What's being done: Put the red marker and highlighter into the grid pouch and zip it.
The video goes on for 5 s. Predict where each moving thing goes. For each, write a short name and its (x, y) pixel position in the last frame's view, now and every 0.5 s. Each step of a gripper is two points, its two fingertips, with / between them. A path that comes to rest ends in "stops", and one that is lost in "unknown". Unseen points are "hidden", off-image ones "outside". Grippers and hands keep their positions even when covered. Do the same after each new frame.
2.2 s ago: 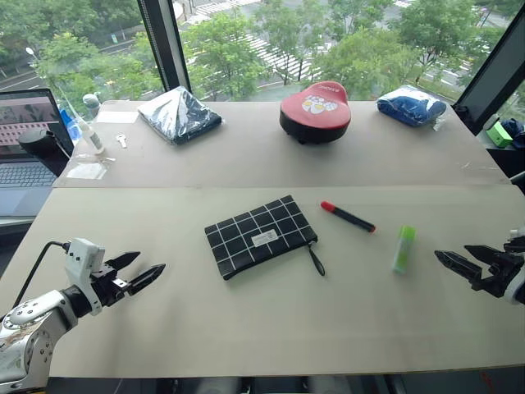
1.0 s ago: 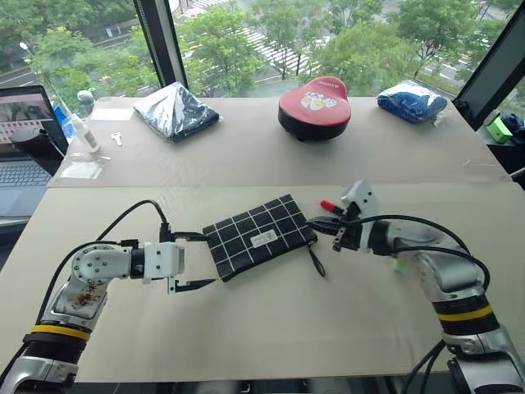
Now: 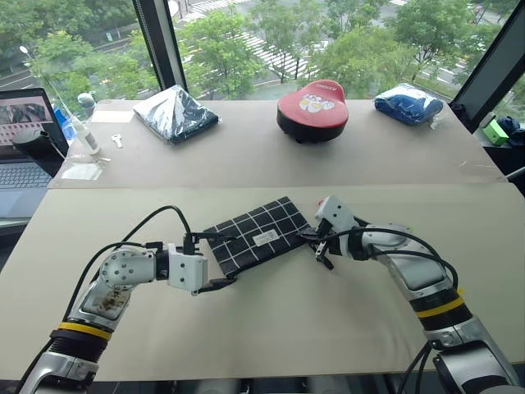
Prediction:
black grid pouch: (261, 236) (262, 236) (263, 233) (263, 224) (263, 214) (264, 209) (264, 209) (264, 209) (264, 208) (265, 206) (269, 206)
left gripper: (236, 238)/(238, 279) (238, 238)/(240, 277) (243, 246)/(247, 269) (245, 240)/(248, 254) (246, 231)/(248, 237) (248, 226)/(249, 230) (248, 225)/(249, 229) (247, 224)/(248, 228) (248, 222)/(249, 227) (250, 221)/(251, 225) (253, 220)/(254, 224)
right gripper: (295, 235)/(299, 232) (296, 235)/(299, 232) (298, 235)/(301, 233) (314, 227)/(320, 221) (333, 217)/(342, 206) (316, 222)/(328, 213) (305, 216)/(313, 211) (295, 219)/(299, 216) (275, 227)/(279, 223) (252, 233)/(257, 227) (309, 233)/(321, 222)

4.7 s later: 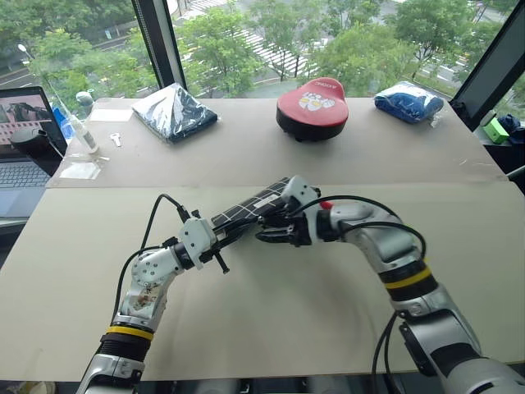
green highlighter: hidden (403, 250) (403, 250) (402, 248) (401, 245) (362, 231) (323, 218) (317, 208) (302, 206) (272, 209) hidden
left gripper: (250, 221)/(252, 225) (254, 219)/(256, 223) (259, 216)/(261, 220) (259, 213)/(260, 217) (253, 209)/(254, 213) (252, 209)/(254, 213) (252, 209)/(253, 213) (250, 213)/(252, 217) stops
right gripper: (255, 236)/(262, 222) (345, 231)/(360, 222) (390, 241)/(409, 239) (396, 250)/(414, 250) (394, 250)/(408, 248) (360, 238)/(371, 230) (326, 227)/(335, 212) (319, 217)/(327, 203) (302, 214)/(308, 200) (268, 216)/(271, 202) (293, 217)/(302, 199)

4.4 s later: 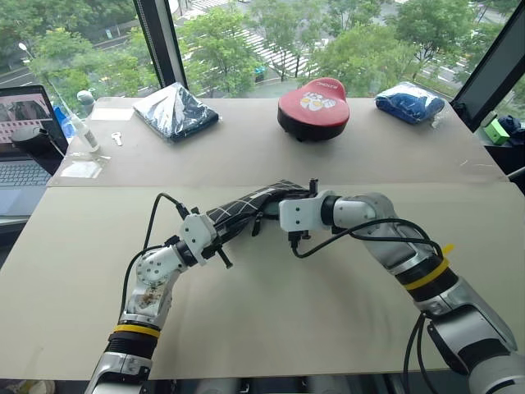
red-capped black marker: hidden hidden hidden (348, 217) (347, 214) (359, 177) (334, 183) (296, 205) hidden hidden hidden
right gripper: (262, 216)/(265, 202) (288, 217)/(296, 200) (313, 218)/(327, 198) (336, 220)/(356, 199) (345, 220)/(358, 209) (361, 187)/(369, 177) (329, 191)/(334, 181) (282, 208)/(285, 200) (248, 218)/(248, 209) (306, 210)/(313, 191) (293, 240)/(304, 222)

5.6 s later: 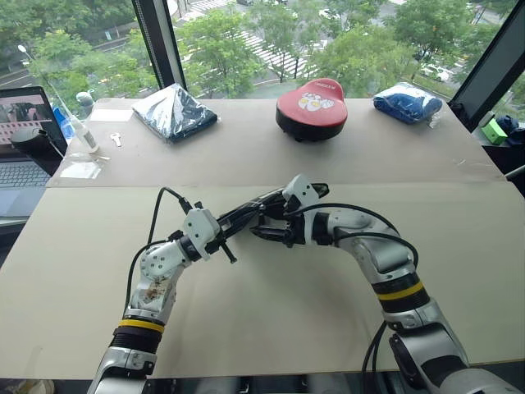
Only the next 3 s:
black grid pouch: (272, 204) (277, 205) (281, 207) (285, 209) (289, 211) (293, 228) (290, 235)
left gripper: (255, 207)/(257, 211) (257, 209)/(259, 213) (260, 211)/(261, 215) (262, 213)/(263, 217) (265, 216)/(267, 220) (270, 229)/(273, 244) (230, 218)/(242, 244)
right gripper: (249, 229)/(261, 211) (280, 228)/(289, 214) (311, 226)/(318, 218) (336, 227)/(341, 222) (350, 231)/(362, 218) (365, 246)/(379, 229) (370, 242)/(386, 222)

